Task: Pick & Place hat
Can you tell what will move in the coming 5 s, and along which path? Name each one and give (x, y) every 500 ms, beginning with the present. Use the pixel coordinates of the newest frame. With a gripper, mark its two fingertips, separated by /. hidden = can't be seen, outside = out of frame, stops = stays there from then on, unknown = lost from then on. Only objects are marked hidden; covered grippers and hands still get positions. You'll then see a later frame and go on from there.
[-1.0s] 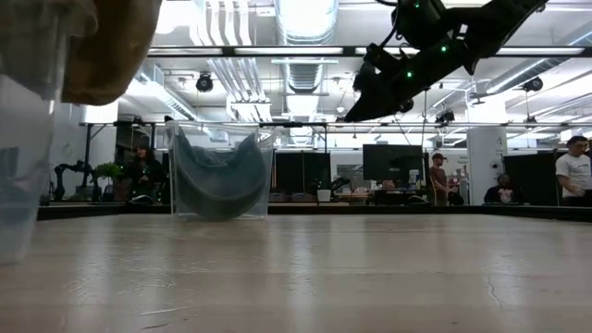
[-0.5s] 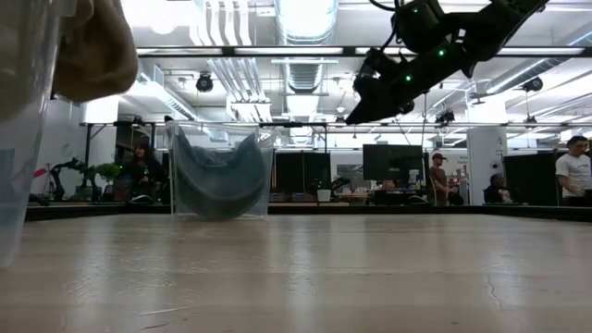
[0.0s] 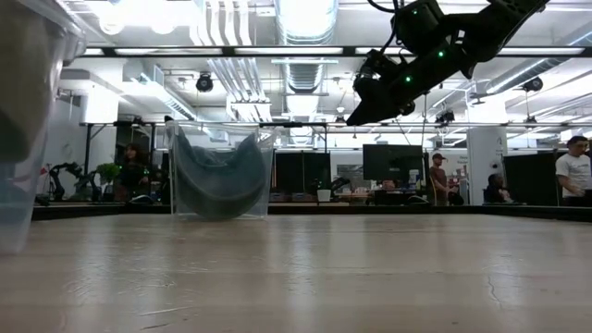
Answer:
robot's left gripper: outside outside outside outside outside outside (129, 24)/(119, 17) (135, 46)/(126, 39) (124, 44)/(114, 37) (124, 50)/(114, 43) (124, 50)/(114, 43)
robot's right gripper: (347, 123)/(354, 123) (347, 123)/(354, 123) (344, 123)/(350, 122) (333, 90)/(330, 95) (331, 70)/(329, 75) (377, 54)/(375, 57) (413, 56)/(411, 59) (425, 100)/(424, 104) (447, 97)/(445, 101) (449, 116)/(447, 122) (449, 118)/(447, 122)

